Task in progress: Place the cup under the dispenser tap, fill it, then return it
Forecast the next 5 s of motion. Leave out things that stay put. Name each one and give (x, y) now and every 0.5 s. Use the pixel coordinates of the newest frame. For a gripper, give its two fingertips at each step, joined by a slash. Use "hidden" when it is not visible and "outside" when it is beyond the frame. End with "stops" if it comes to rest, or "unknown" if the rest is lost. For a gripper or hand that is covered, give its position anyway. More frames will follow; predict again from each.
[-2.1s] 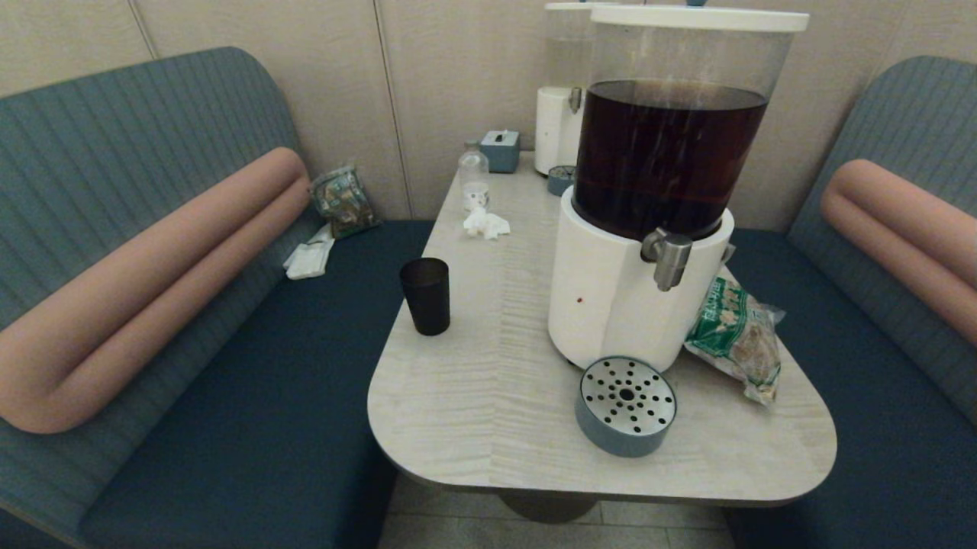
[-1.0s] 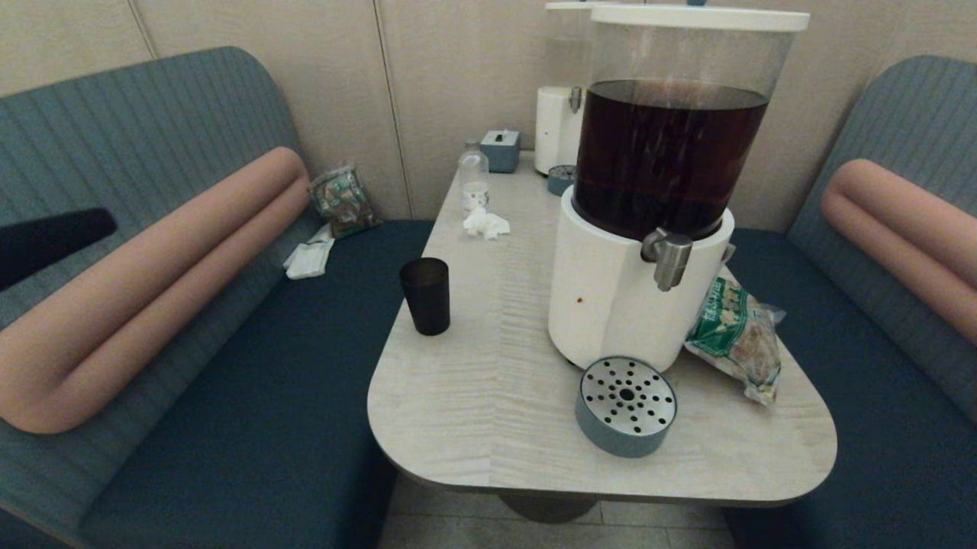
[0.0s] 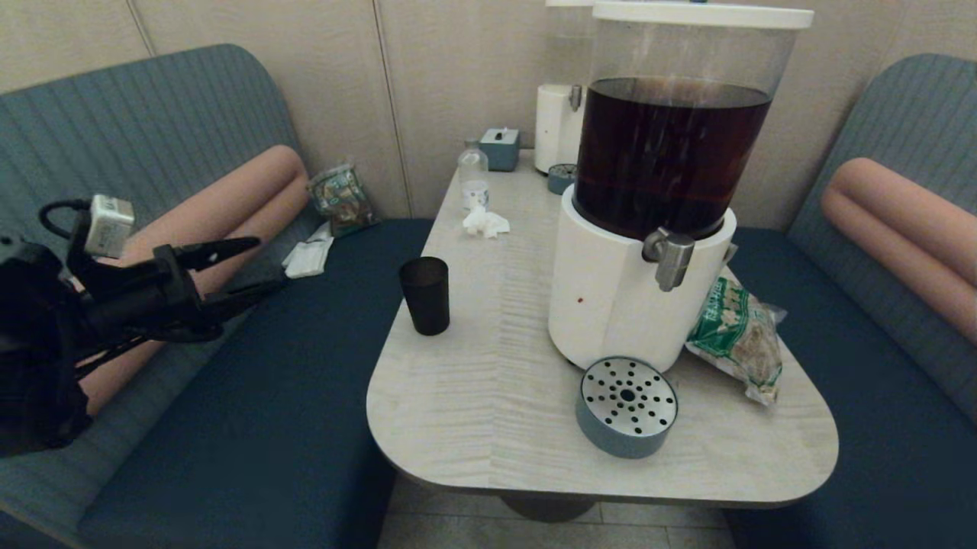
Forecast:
black plastic cup: (427, 296) (427, 296) (427, 296) (428, 296) (432, 296) (430, 294) (427, 289) (425, 284) (415, 271) (452, 258) (496, 264)
robot's left gripper: (253, 239)/(278, 276) (319, 287)/(337, 320) (372, 294)/(388, 326) (401, 289)/(418, 320) (422, 278)/(442, 305) (432, 281)/(452, 306) (436, 286)/(449, 302) (432, 277)/(445, 292) (426, 264)/(440, 280) (463, 250)/(479, 270) (505, 256)/(526, 277)

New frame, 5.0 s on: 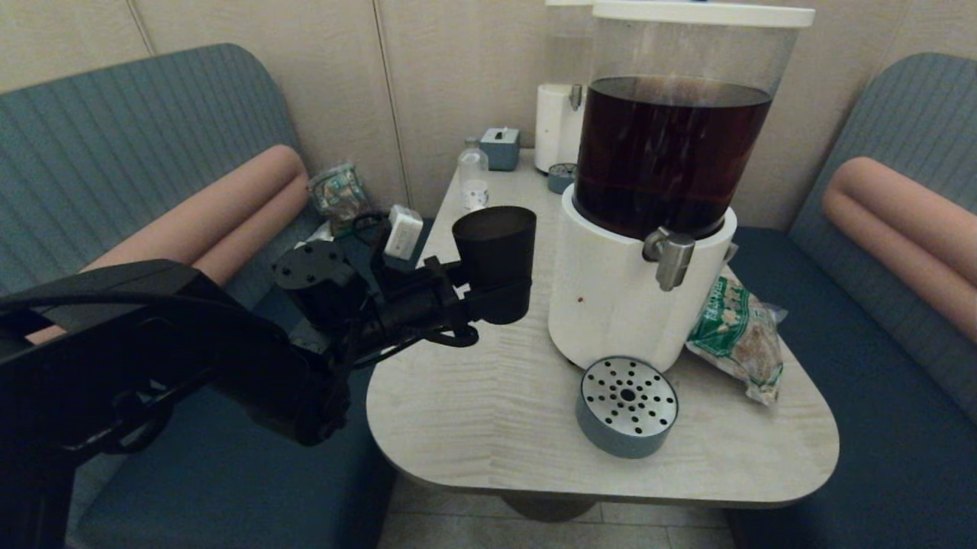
black plastic cup: (496, 264) (532, 288) (568, 313) (602, 336) (613, 344) (624, 352) (633, 359) stops
robot's left gripper: (505, 256)/(526, 277) (551, 286)/(574, 311) (587, 307)/(611, 334) (604, 325)/(629, 352) (624, 334)/(650, 363) (633, 341)/(659, 370) (634, 343)/(660, 372) (634, 346)/(659, 375) (629, 342)/(663, 381) stops

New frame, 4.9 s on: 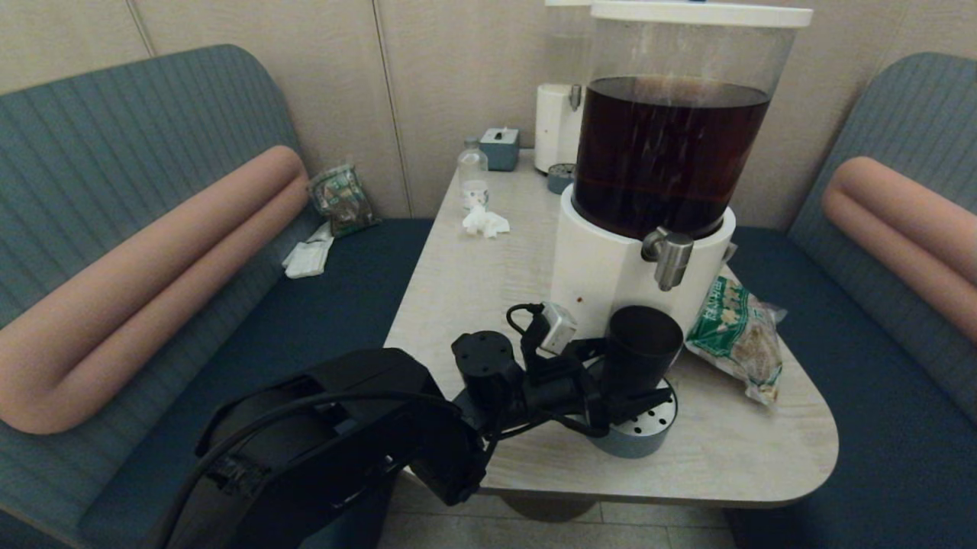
robot's left gripper: (624, 338)/(667, 387) (623, 342)/(667, 393) (620, 344)/(664, 395) (612, 349)/(657, 402) (606, 353)/(651, 407) (591, 346)/(635, 397) (572, 341)/(614, 388) (550, 359)/(593, 412) (362, 272)/(403, 305) (218, 230)/(262, 260) (129, 219)/(162, 243)

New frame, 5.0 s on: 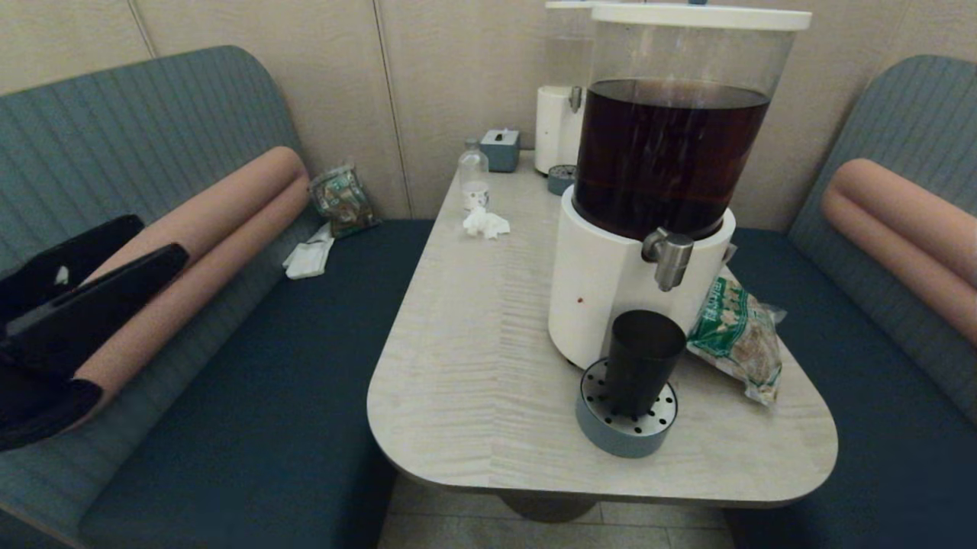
robot's left gripper: (129, 219)/(162, 243) outside outside outside outside outside stops
robot's right gripper: outside outside outside outside outside outside outside outside (948, 200)/(949, 201) (794, 226)/(796, 227) (748, 209)/(750, 209)

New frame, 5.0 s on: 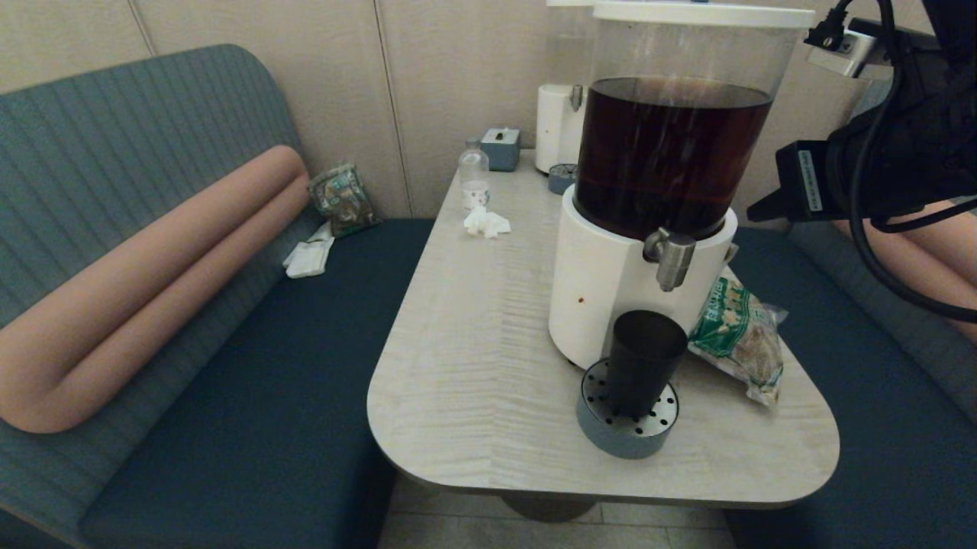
robot's right gripper: (748, 209)/(750, 209) (708, 218)/(710, 218) (687, 226)/(689, 226) (673, 232)/(675, 232) (661, 227)/(663, 227) (654, 229)/(656, 229) (653, 231)/(654, 232) (670, 215)/(672, 215) (694, 208)/(696, 209) (811, 225)/(813, 226) outside

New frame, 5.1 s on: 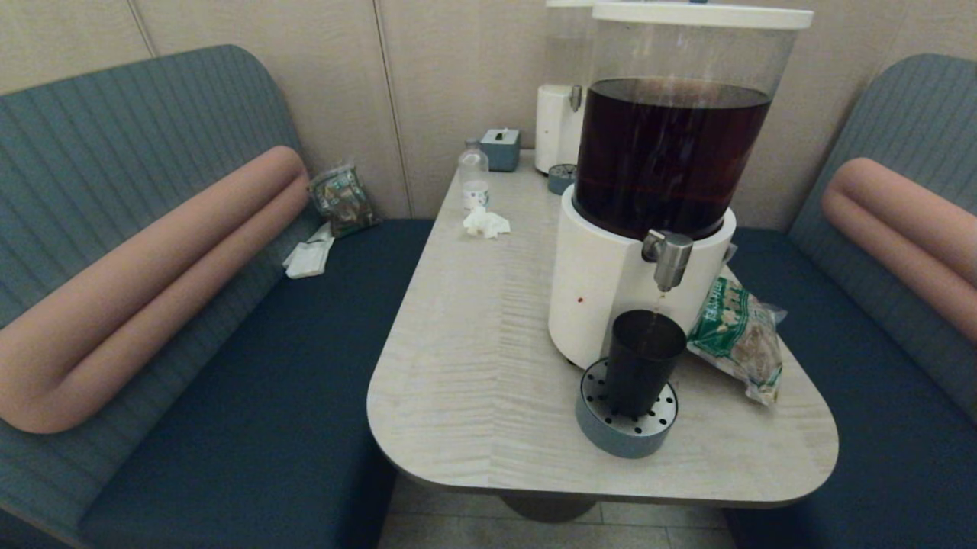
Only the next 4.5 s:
robot's left gripper: outside outside outside outside outside outside outside (71, 136)/(70, 135) (313, 146)/(312, 145) (416, 171)/(416, 171)

